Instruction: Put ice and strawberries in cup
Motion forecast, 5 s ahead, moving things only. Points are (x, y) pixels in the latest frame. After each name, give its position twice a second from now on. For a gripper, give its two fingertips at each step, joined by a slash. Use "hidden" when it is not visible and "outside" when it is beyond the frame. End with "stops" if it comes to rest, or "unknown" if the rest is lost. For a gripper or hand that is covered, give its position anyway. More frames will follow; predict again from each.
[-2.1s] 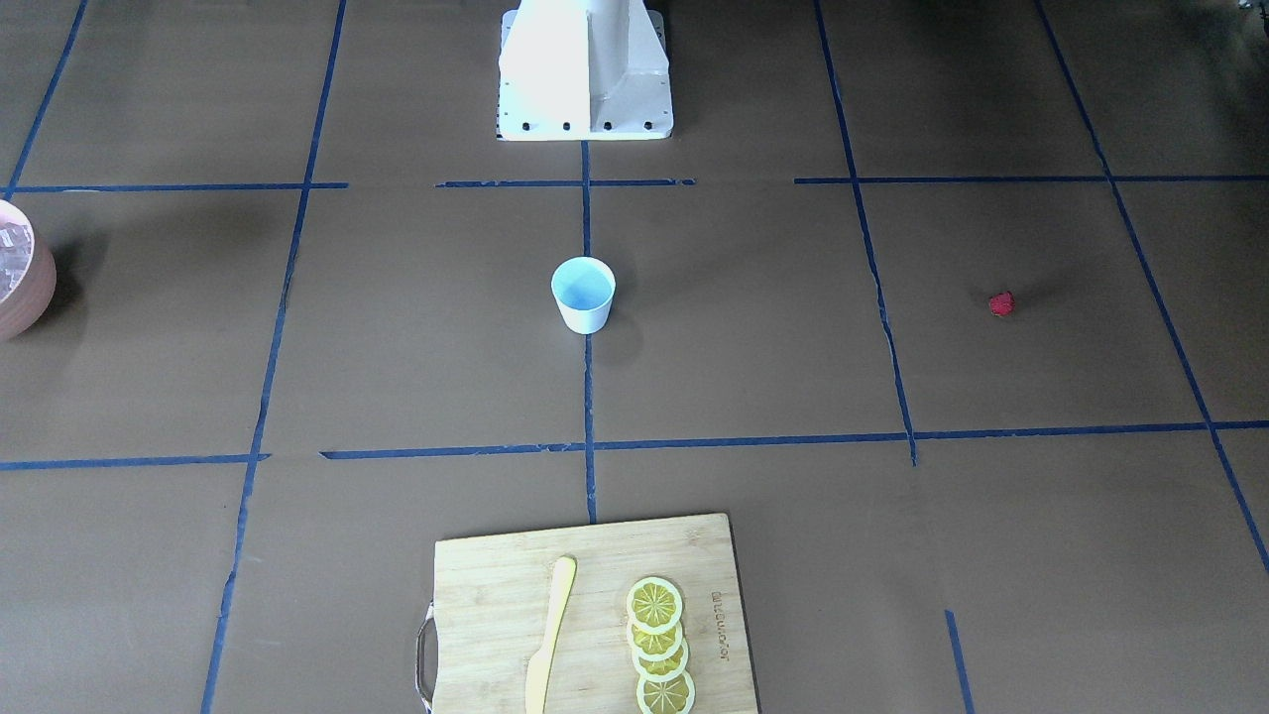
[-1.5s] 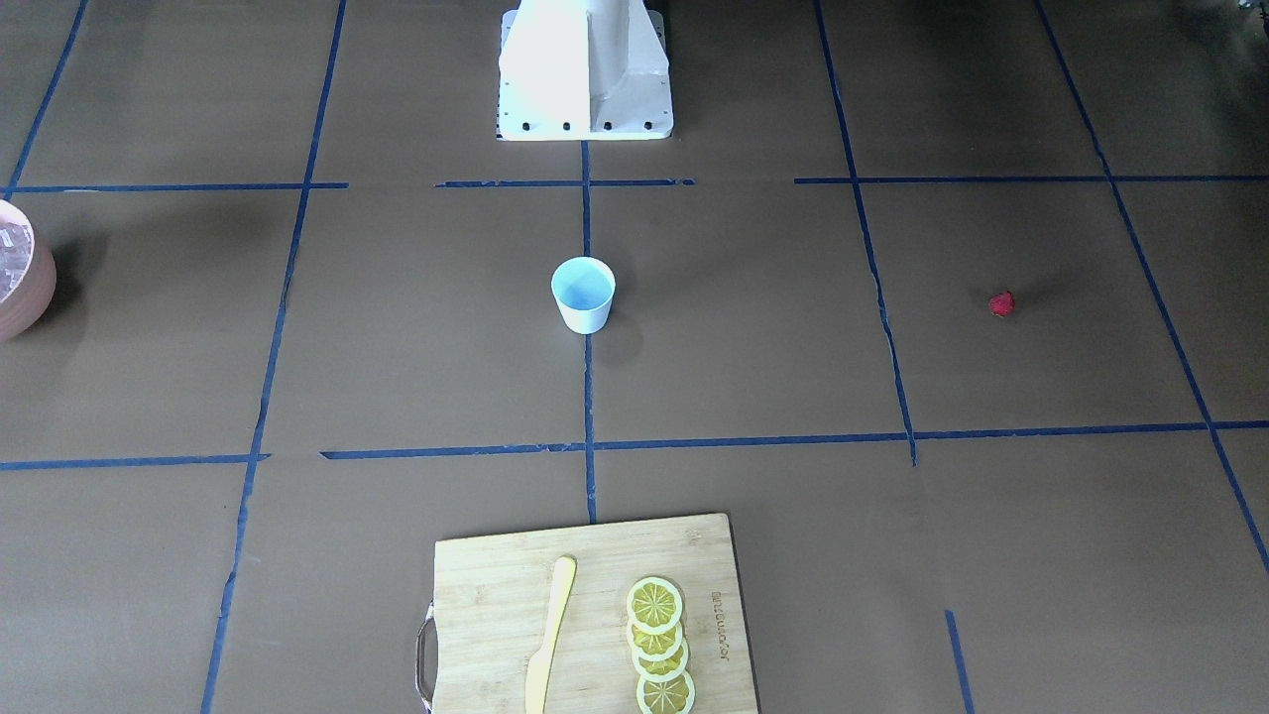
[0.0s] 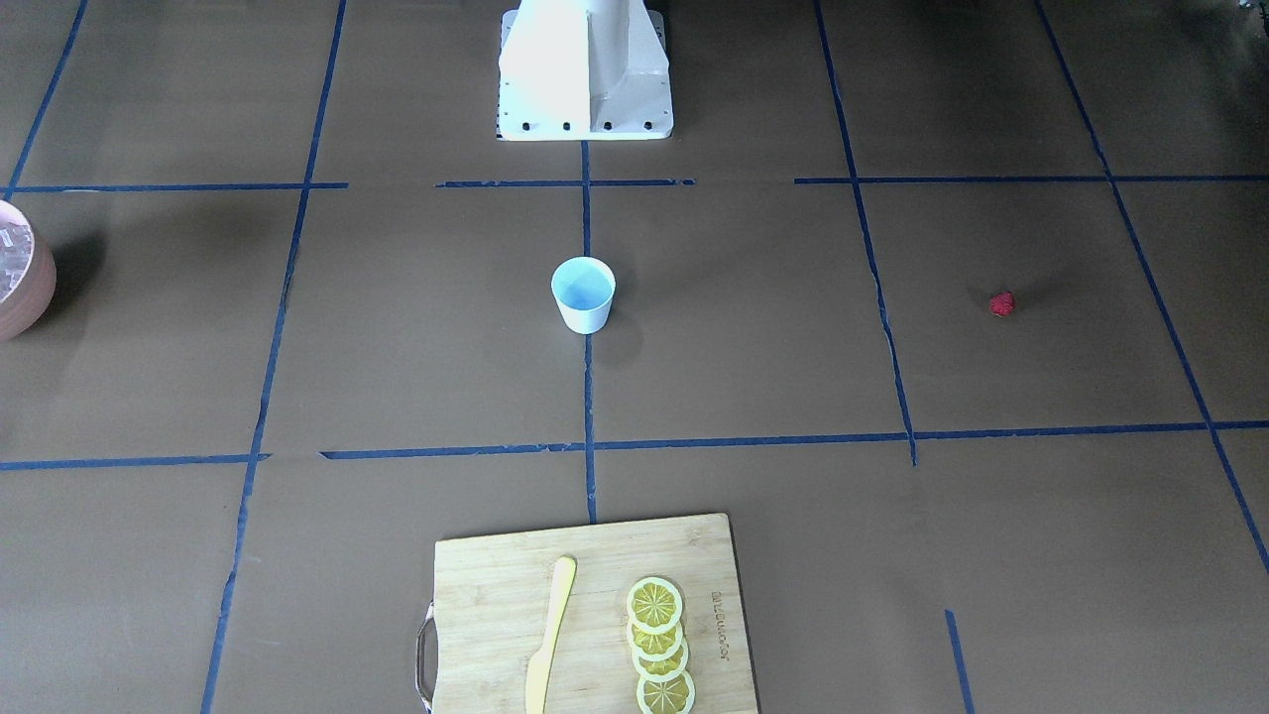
clear ice cube: hidden hidden hidden hidden hidden hidden hidden hidden hidden (184, 255) (352, 264)
robot's right gripper: outside outside (10, 247)/outside (9, 250)/outside (4, 256)/outside (2, 258)/outside outside outside (63, 250)/(44, 246) (301, 247)/(283, 245) (488, 242)/(468, 237)

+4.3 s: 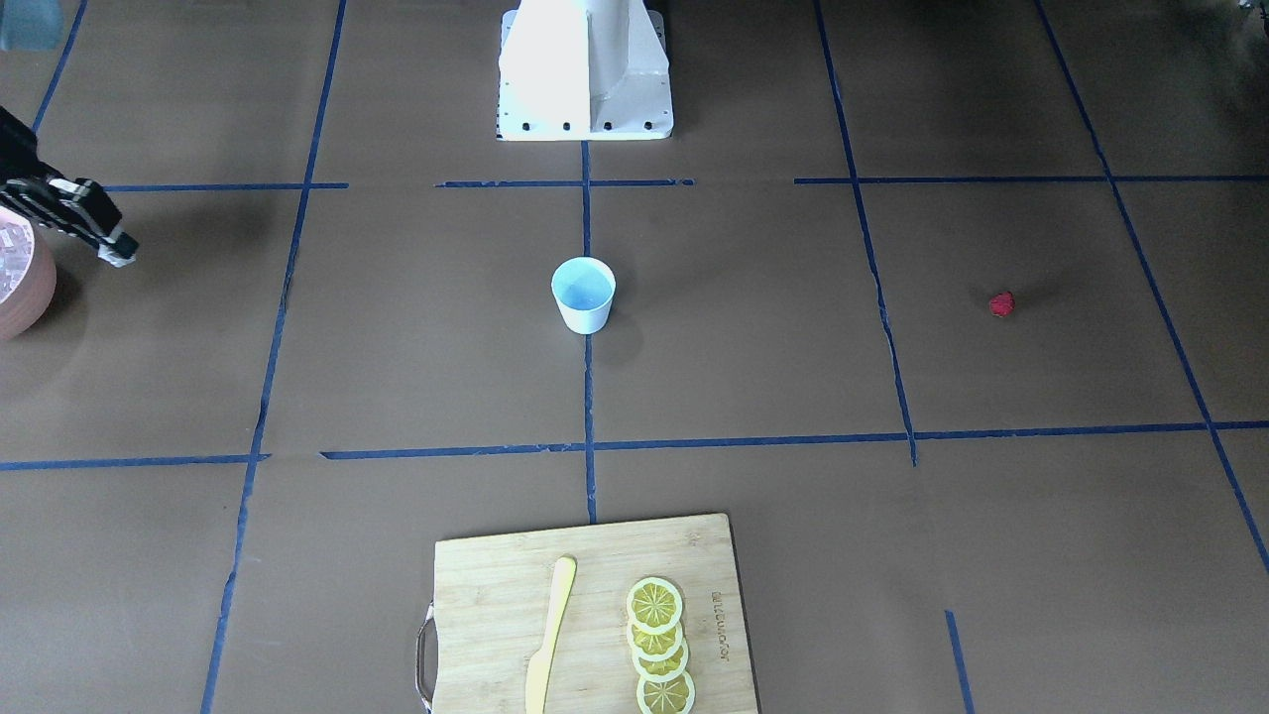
clear ice cube: (117, 252) (286, 260) (454, 269) (585, 276) hidden hidden hidden hidden hidden hidden hidden
robot's right gripper: (193, 253)/(175, 251) (435, 239)/(415, 235) (554, 263)/(534, 257) (607, 286)/(586, 280) (603, 286)/(562, 275) (435, 284)/(388, 271) (168, 259)/(105, 256) outside outside outside outside

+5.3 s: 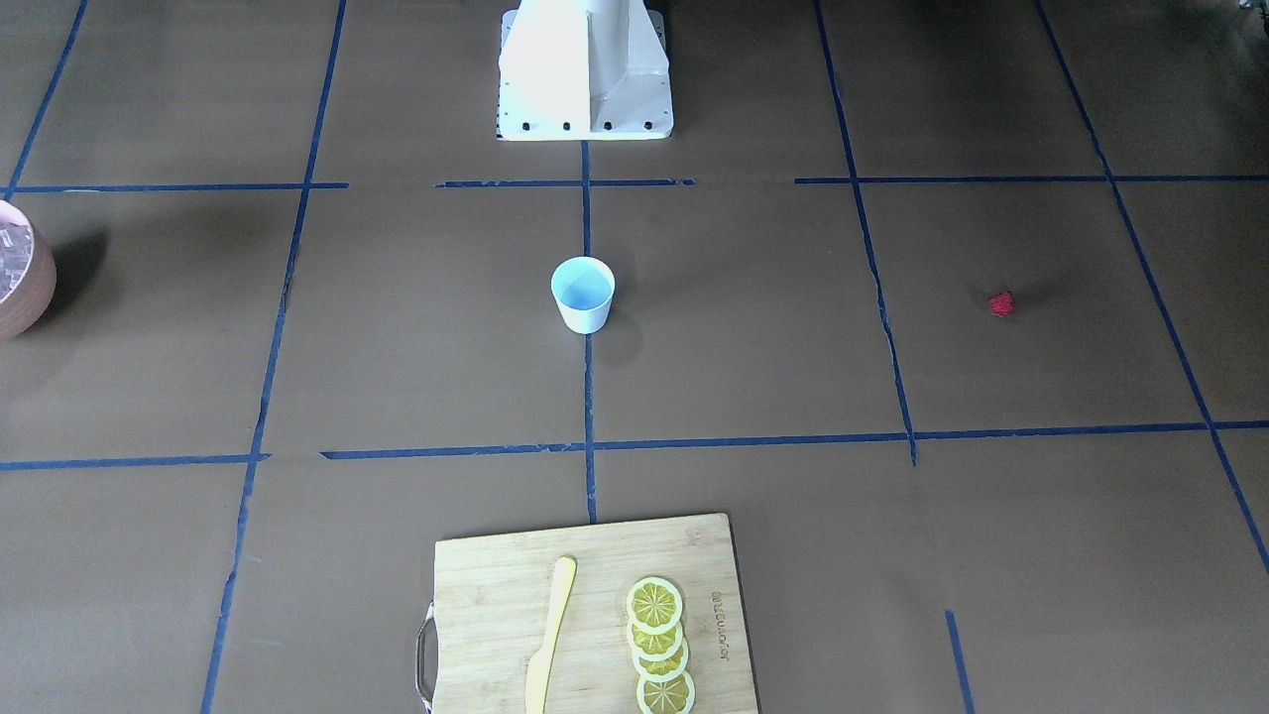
clear ice cube: hidden hidden hidden hidden hidden hidden (519, 240) (541, 249) (562, 259) hidden hidden
robot's left gripper: outside outside outside outside outside outside outside outside/(1267, 159) outside/(1264, 158) stops
robot's right gripper: outside outside outside outside (81, 228)/(62, 231) (339, 233)/(323, 232) (553, 245)/(539, 241) (585, 259)/(570, 255) (584, 275)/(567, 270) (598, 278)/(548, 264) (480, 278)/(412, 266)

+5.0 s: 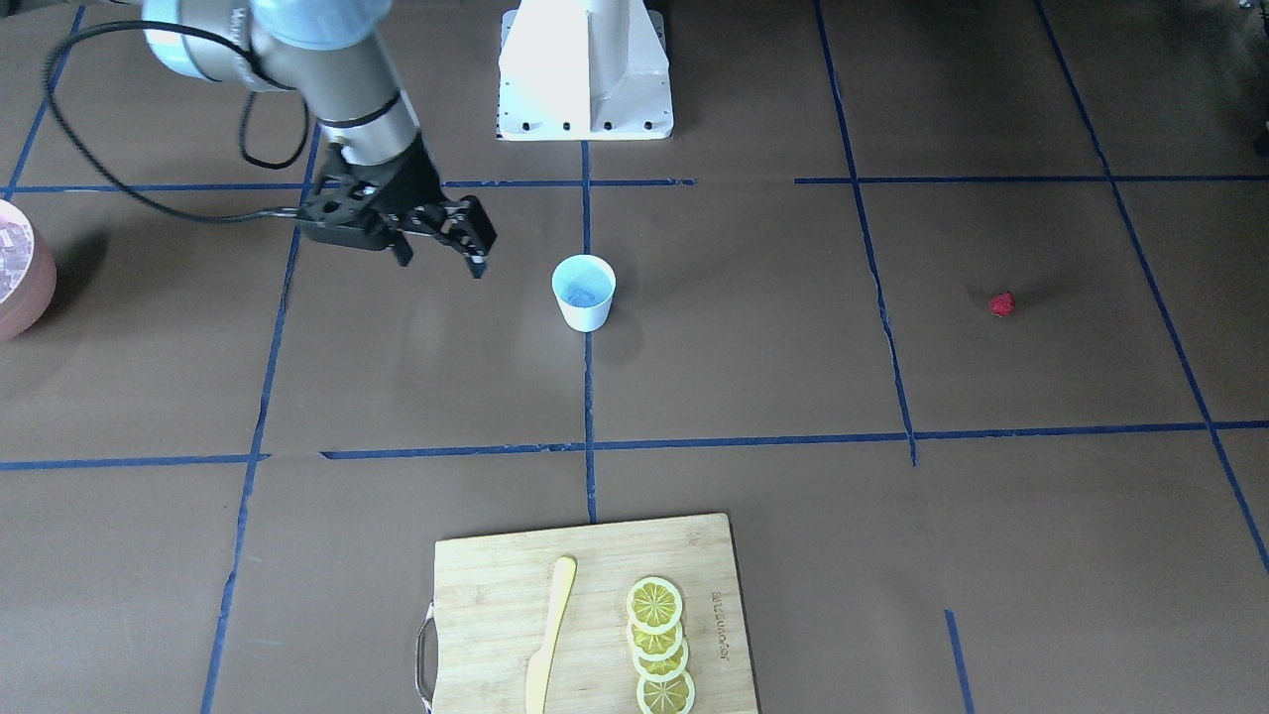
robot's right gripper: (481, 278)/(414, 266) (243, 281)/(168, 272) (36, 252)/outside outside outside outside outside outside outside (163, 284)/(146, 285) (432, 270)/(416, 268)

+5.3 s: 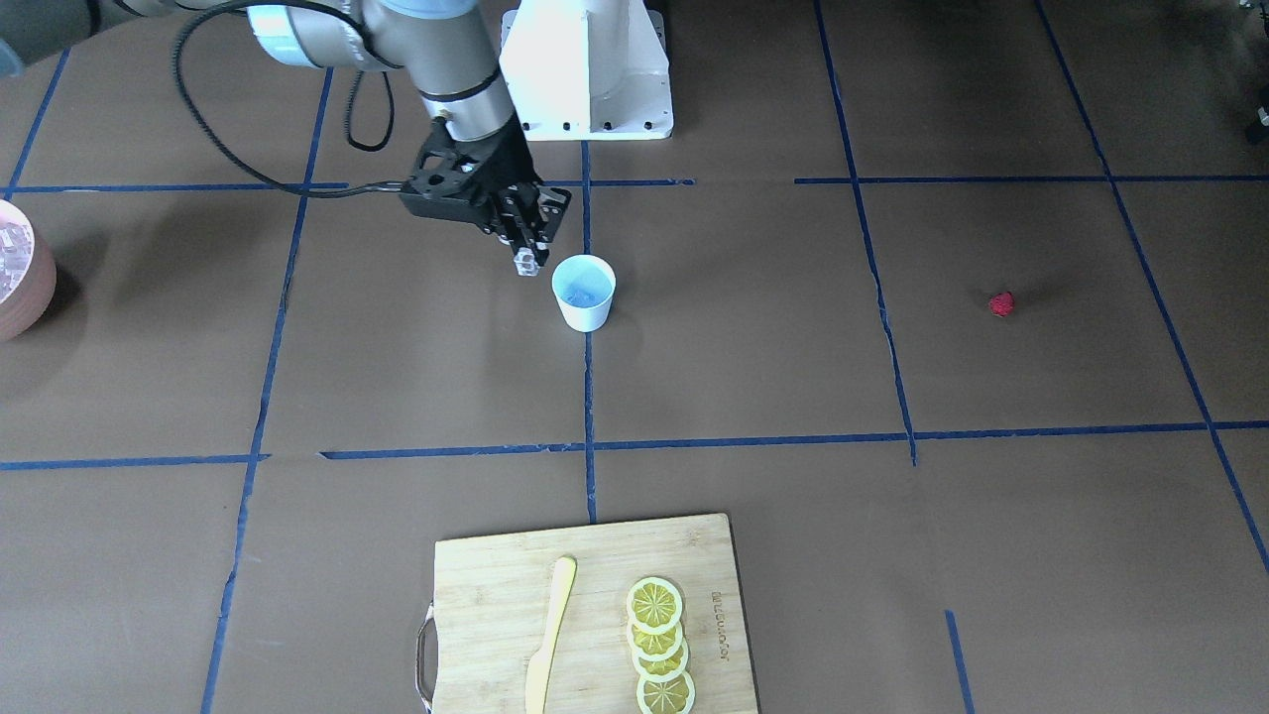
clear ice cube: (525, 262) (564, 260) hidden hidden hidden hidden hidden hidden hidden hidden hidden
red strawberry: (1001, 303) (1001, 303) (1001, 303) (1001, 303) (1001, 303) (1001, 303) (1001, 303) (1001, 303) (1001, 303) (936, 297) (868, 289)
robot's left gripper: outside/(1252, 138) outside/(1252, 138) outside/(1252, 137) outside/(1244, 142) (1206, 193)/(1140, 183) (1087, 267)/(1019, 263) (1045, 306)/(979, 305) (1035, 314)/(971, 313) (1031, 312)/(973, 312) (1009, 313)/(990, 313) (965, 298)/(947, 298)
robot's right gripper: (539, 265)/(523, 262) (595, 267)/(579, 264) (601, 265)/(574, 260) (550, 268)/(510, 261) (340, 248)/(267, 242) (144, 232)/(62, 235) (118, 230)/(35, 233) stops

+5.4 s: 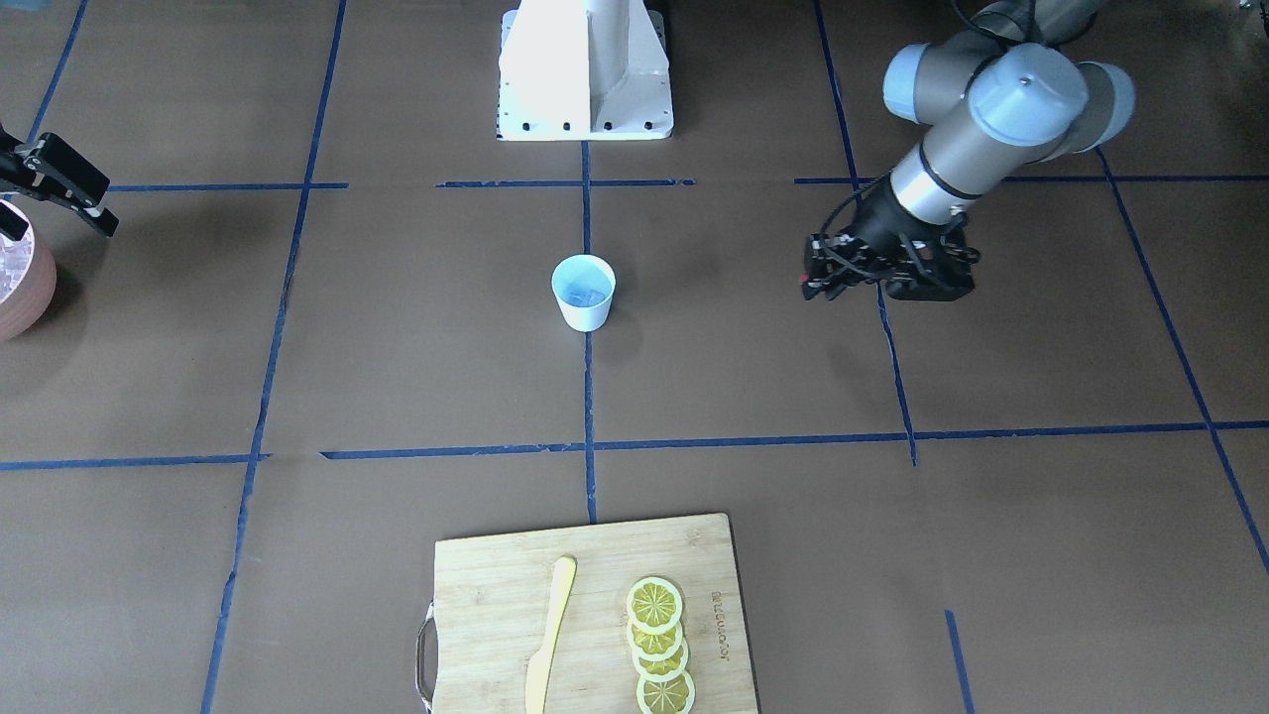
red strawberry: (811, 284) (684, 269) (596, 266) (588, 283) (580, 301) stops
robot's left gripper: (830, 296)/(812, 296) (656, 277)/(636, 276) (598, 269)/(579, 267) (604, 273)/(567, 269) (636, 275)/(594, 269) (822, 276)/(780, 267) (1101, 280)/(1058, 264) outside outside outside outside
robot's right gripper: (111, 231)/(27, 234) (103, 235)/(19, 237) (102, 234)/(18, 237) (97, 232)/(14, 234) (77, 234)/outside outside outside outside outside outside outside

